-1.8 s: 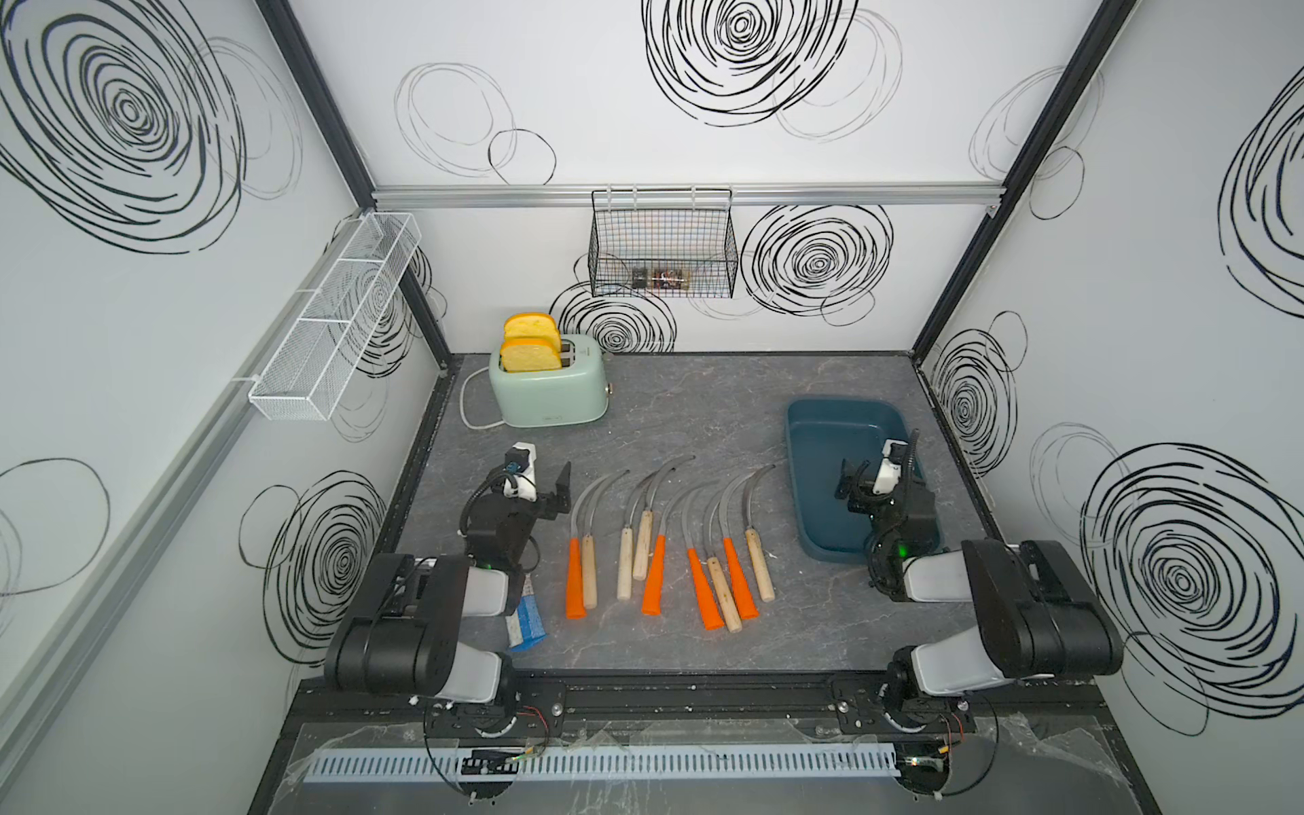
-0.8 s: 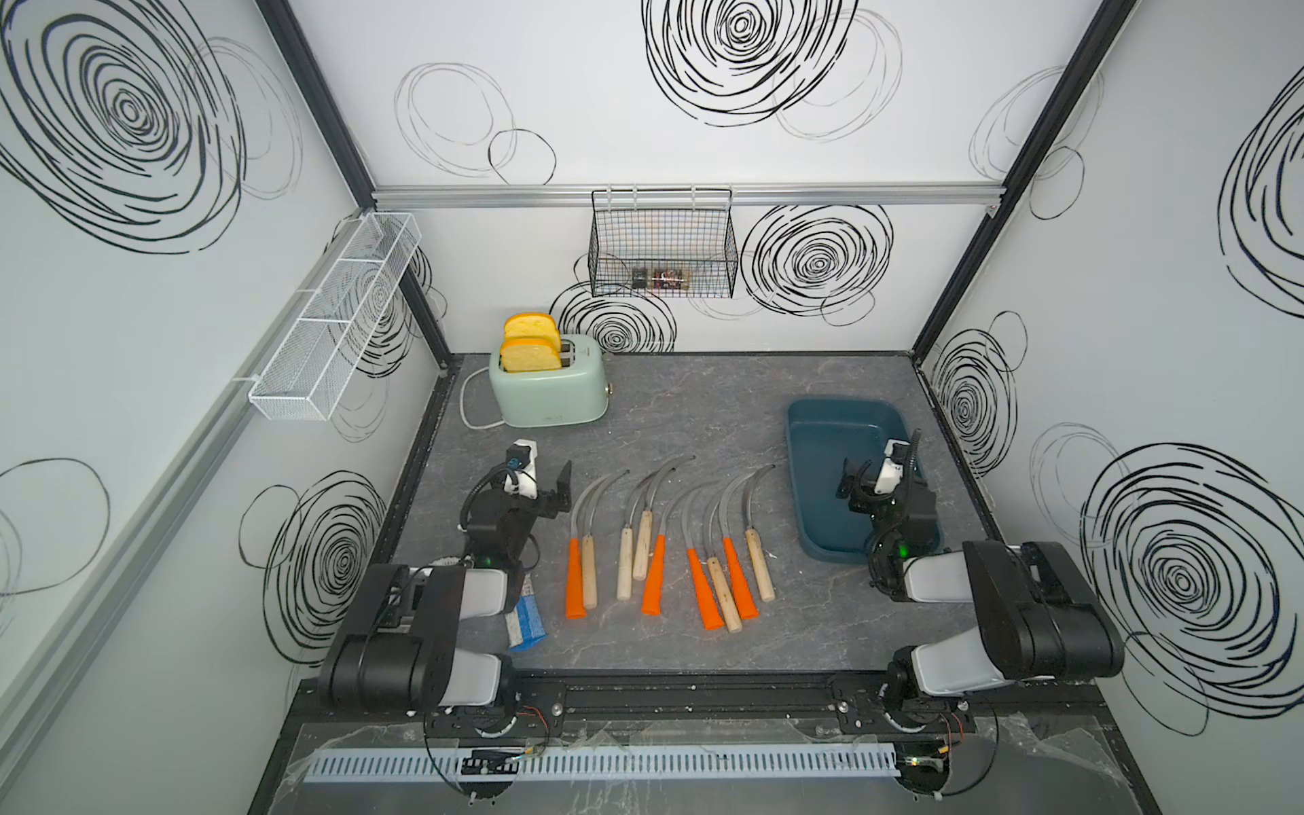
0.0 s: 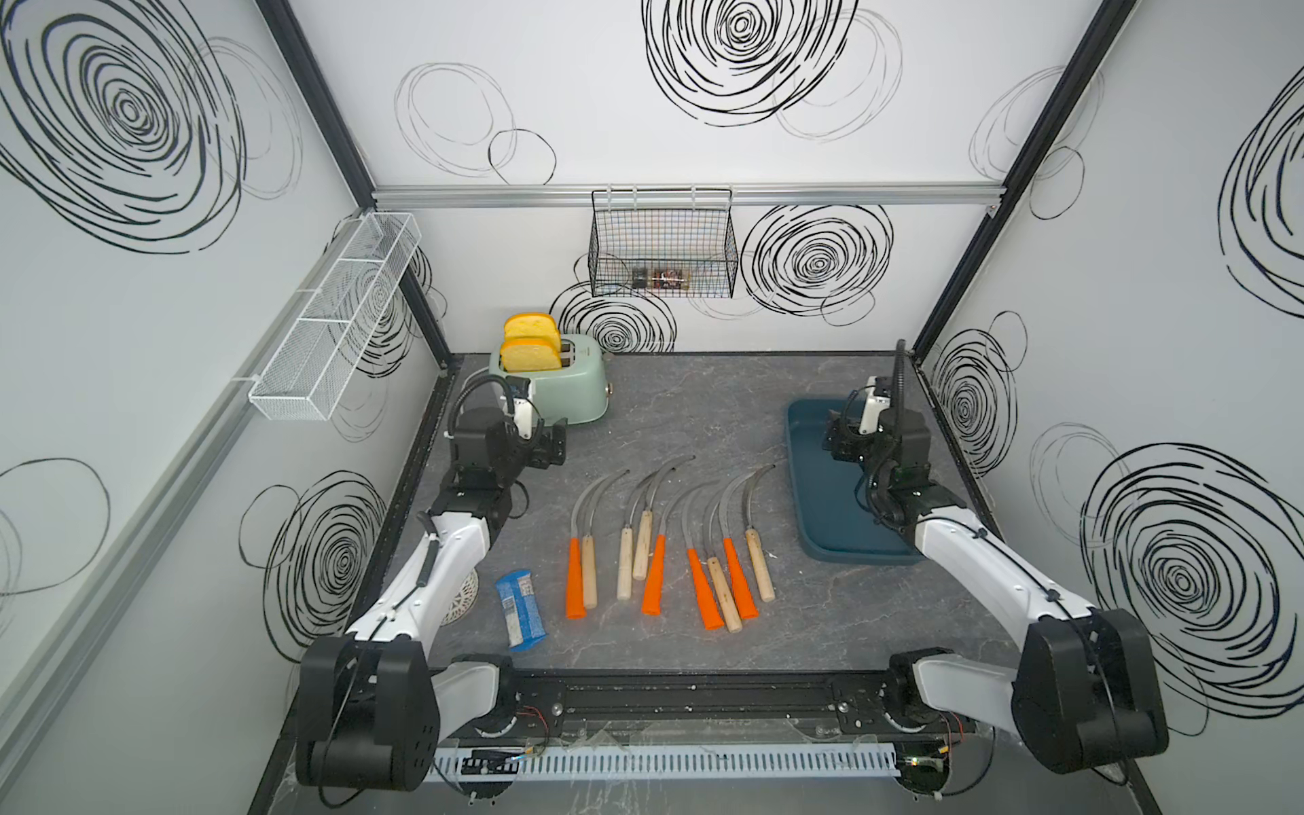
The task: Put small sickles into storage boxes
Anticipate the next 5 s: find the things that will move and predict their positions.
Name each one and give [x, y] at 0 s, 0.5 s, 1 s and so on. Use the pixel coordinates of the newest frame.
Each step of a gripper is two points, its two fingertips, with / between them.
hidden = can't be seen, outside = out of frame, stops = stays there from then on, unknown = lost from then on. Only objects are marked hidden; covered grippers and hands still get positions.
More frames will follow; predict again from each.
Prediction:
left gripper: [509, 416]/[564, 420] [529, 404]/[573, 414] [548, 393]/[582, 409] [558, 389]/[588, 409] [564, 389]/[594, 412] [568, 389]/[597, 412] [570, 389]/[598, 413] [572, 390]/[600, 415] [575, 397]/[604, 421] stops
right gripper: [831, 416]/[884, 397] [792, 466]/[835, 447] [753, 517]/[786, 497] [741, 540]/[770, 523] [742, 549]/[770, 535] [742, 551]/[770, 539] stops

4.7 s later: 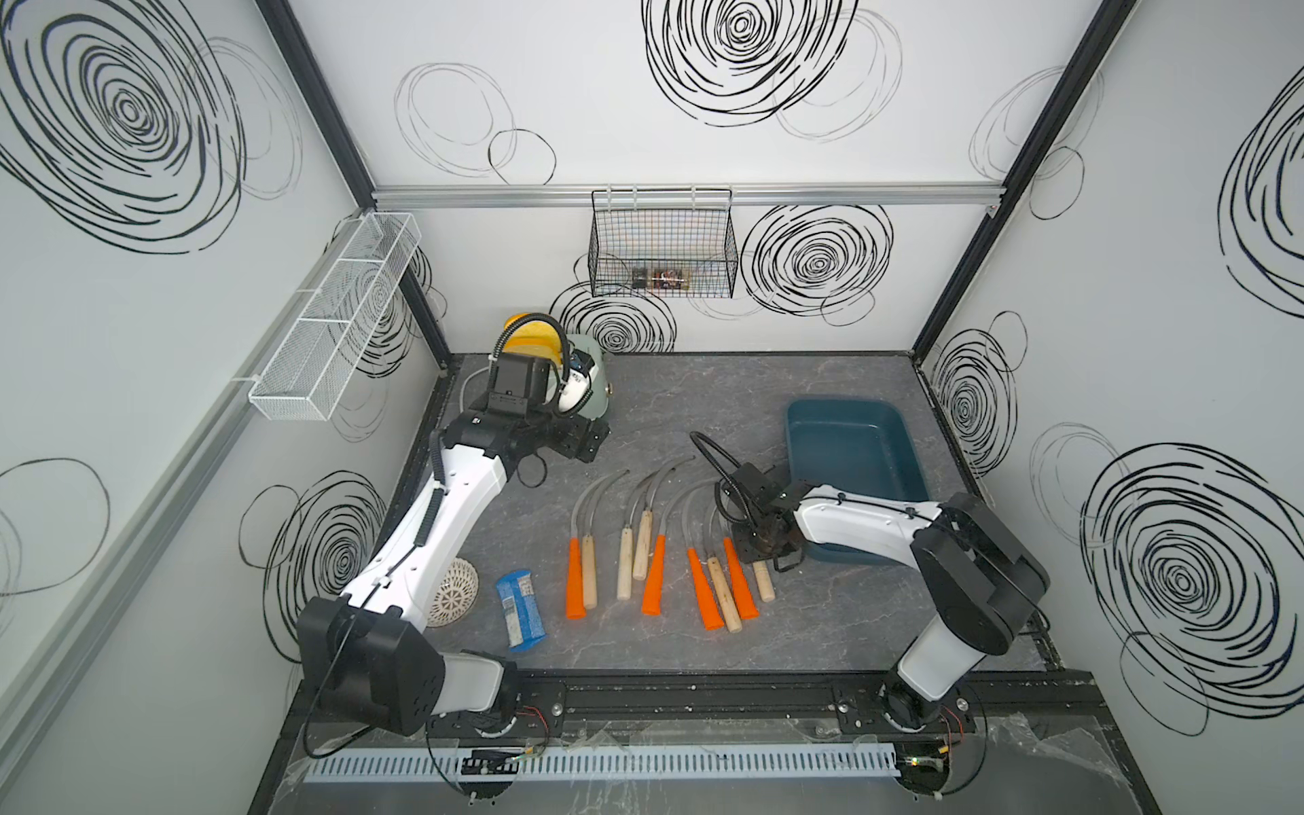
wooden-handled sickle: [754, 540] [752, 540] [752, 540] [752, 539] [750, 529] [744, 493] [783, 453] [824, 448] [829, 469] [829, 477] [825, 486]
right gripper: [740, 550]/[764, 542] [744, 548]/[760, 542] [746, 546]/[760, 542] [746, 545]/[760, 541] [744, 536]/[758, 532] [738, 502]/[754, 498] [776, 463]/[792, 461] [815, 457]/[832, 457] [821, 476]/[837, 476] [821, 483]/[837, 483] [816, 491]/[833, 491]

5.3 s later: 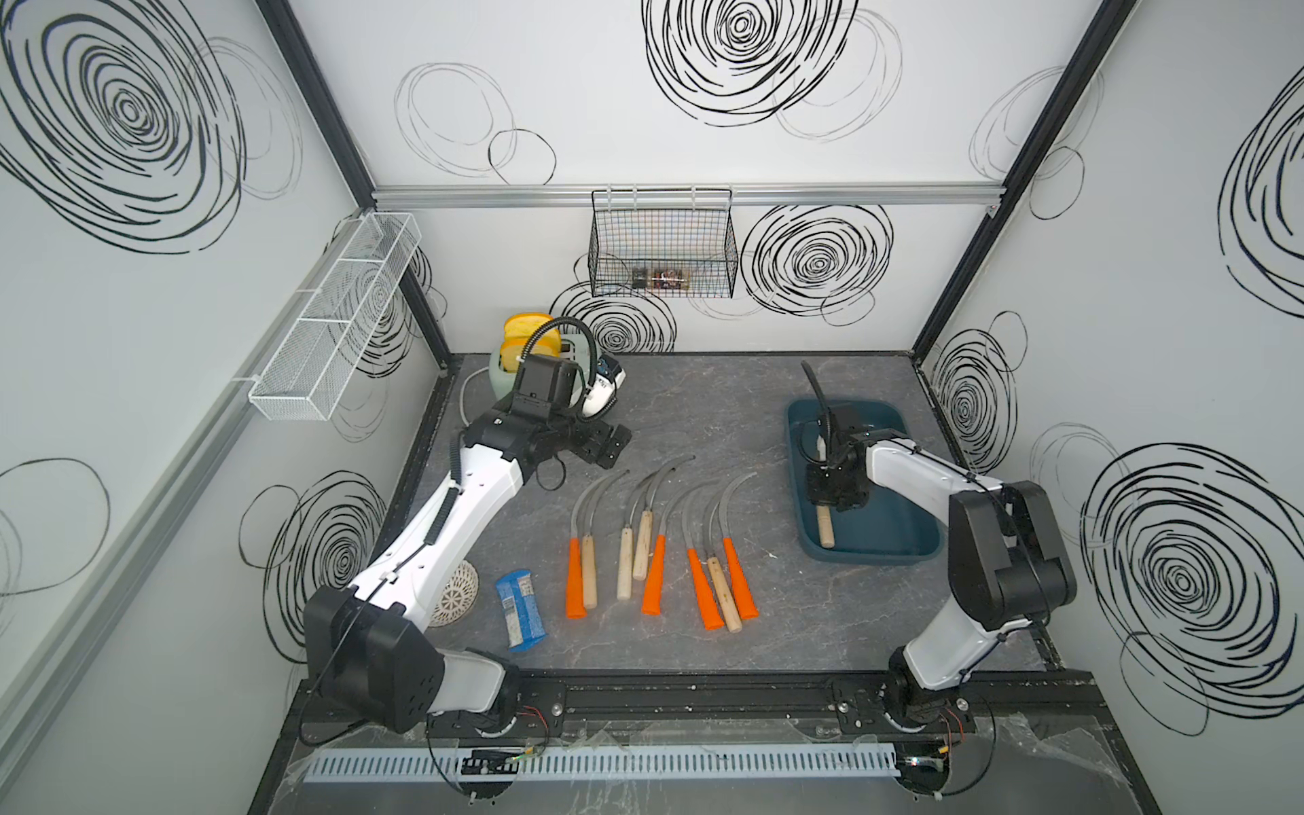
left gripper: [605, 405]/[632, 432] [606, 404]/[632, 431] [606, 403]/[633, 429] [607, 401]/[634, 428] [606, 409]/[633, 435] [606, 416]/[632, 442] [604, 421]/[631, 448] [595, 416]/[621, 445] [592, 428]/[618, 457] stops
right gripper: [813, 495]/[831, 495] [812, 490]/[833, 489] [810, 486]/[835, 483] [809, 481]/[837, 477] [789, 489]/[818, 481] [770, 497]/[798, 486] [753, 503]/[782, 489] [748, 506]/[778, 492] [745, 518]/[775, 503] [742, 531]/[772, 517] [736, 547]/[763, 531]

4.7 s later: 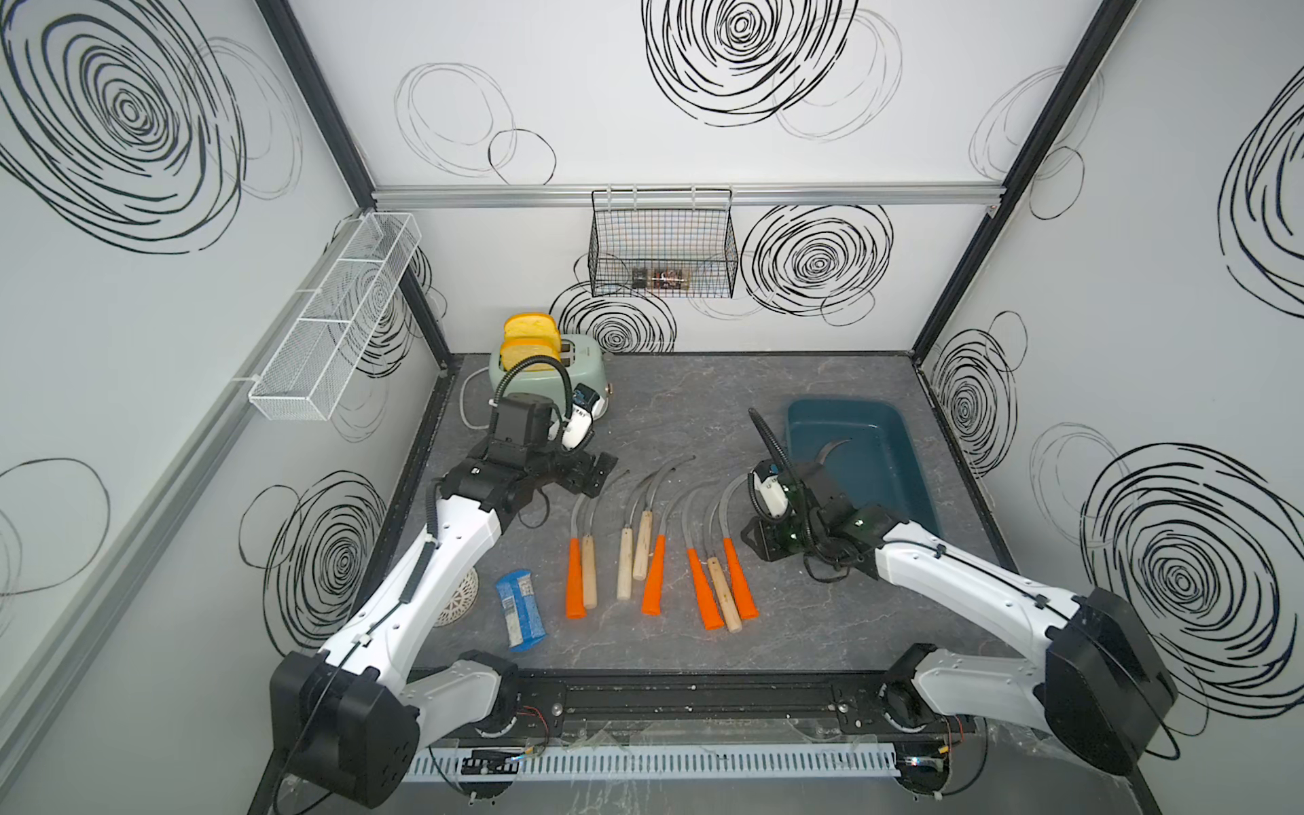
right gripper: [742, 536]/[770, 522] [733, 552]/[760, 536] [729, 564]/[754, 550] [726, 571]/[750, 558] [725, 573]/[750, 562] stops

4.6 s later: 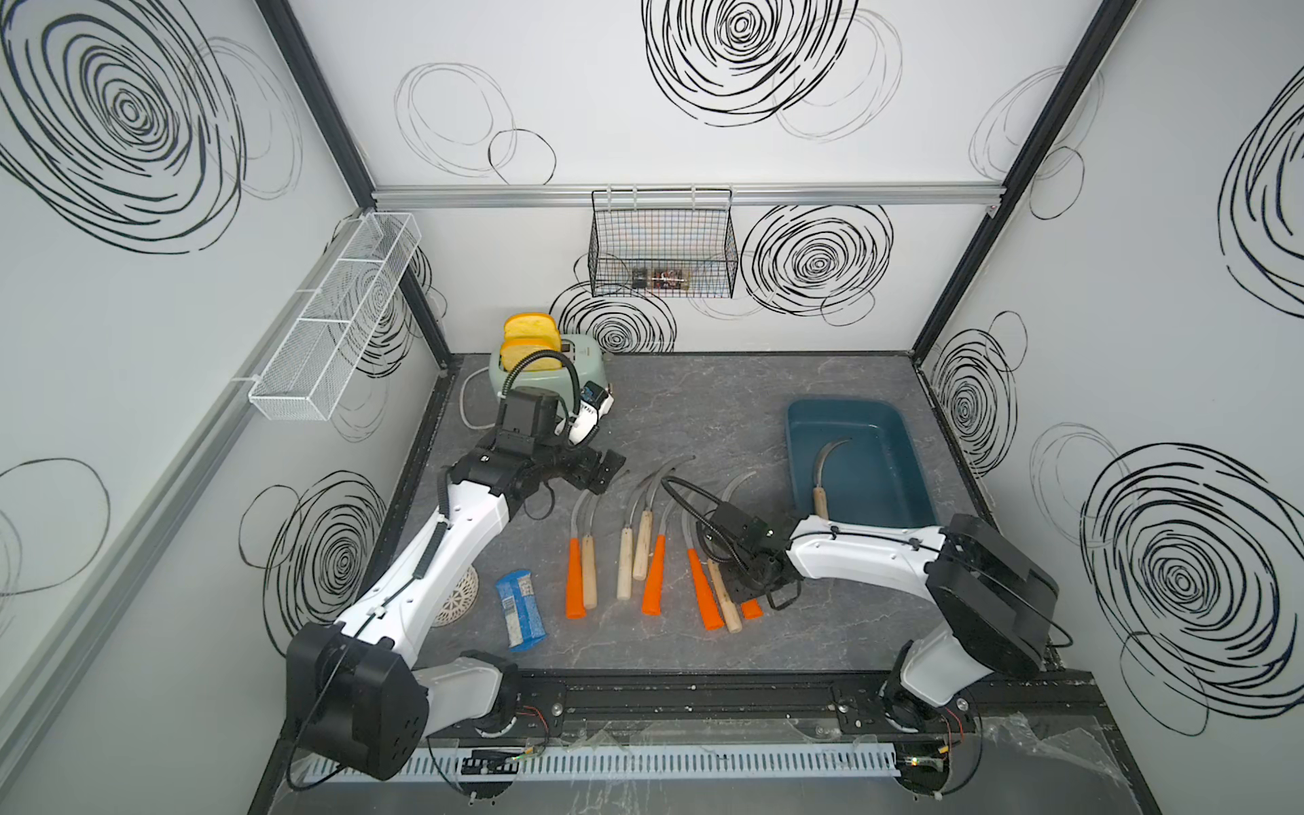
orange-handled sickle: [736, 552] [736, 552] [736, 552] [736, 552] [735, 552] [733, 552] [731, 552] [733, 550] [743, 542] [746, 534] [748, 528]
right gripper: [727, 579]/[752, 568] [728, 579]/[752, 570] [729, 580]/[752, 571] [729, 581]/[752, 573] [731, 582]/[752, 574] [733, 583]/[752, 575] [736, 583]/[752, 577] [738, 581]/[754, 575] [747, 572]/[763, 566] [750, 565]/[767, 559] [752, 558]/[768, 552]

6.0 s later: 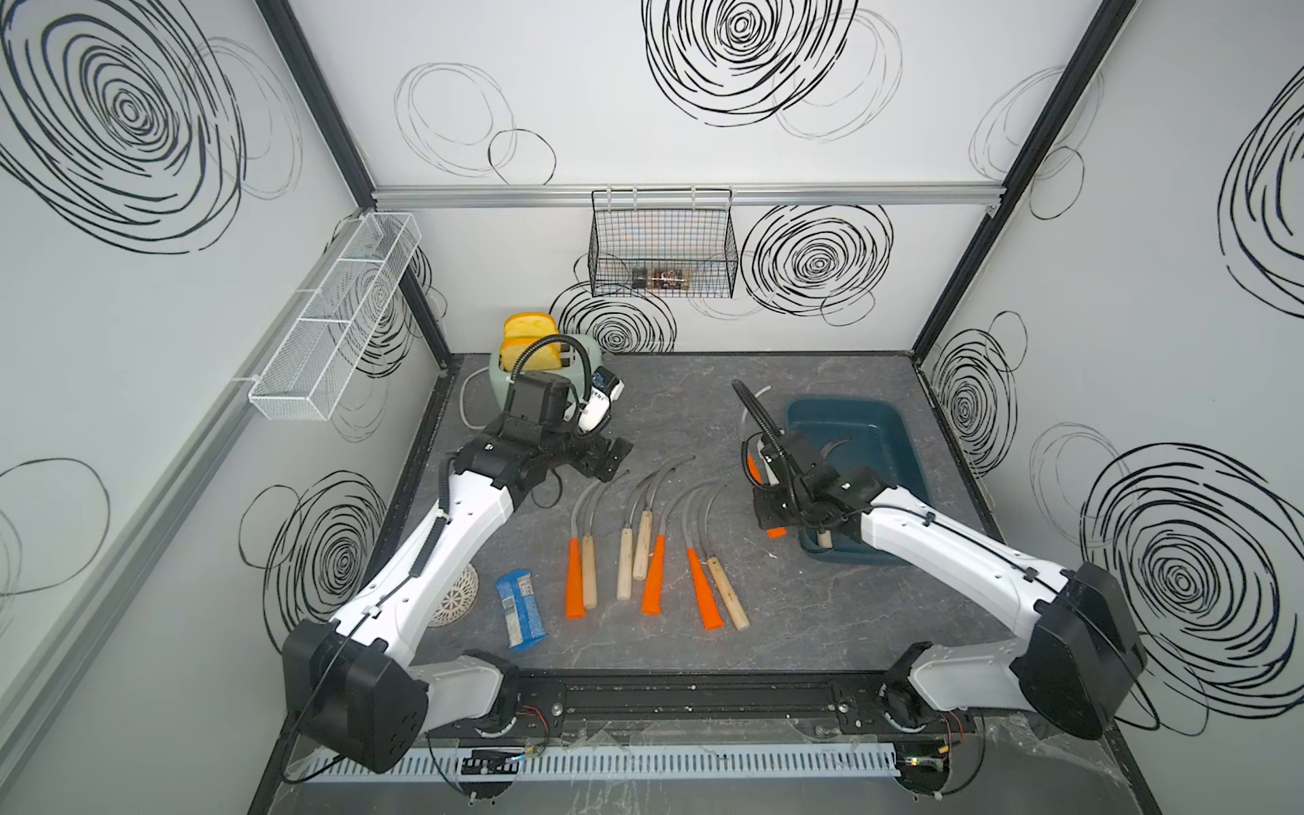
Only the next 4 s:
orange-handled sickle: [758, 473] [811, 458] [841, 457] [848, 473] [846, 489] [844, 497] stops
left gripper: [609, 416]/[632, 444] [617, 403]/[640, 431] [622, 397]/[644, 425] [621, 391]/[644, 420] [607, 387]/[632, 416] [603, 385]/[628, 414] [603, 385]/[628, 414] [600, 384]/[625, 413] [585, 379]/[611, 407]
right gripper: [760, 503]/[776, 497] [808, 487]/[825, 484] [834, 484]/[852, 483] [840, 499]/[858, 499] [837, 509]/[856, 509] [835, 515]/[852, 515] [832, 517]/[850, 517] [831, 514]/[853, 514] [831, 495]/[860, 497]

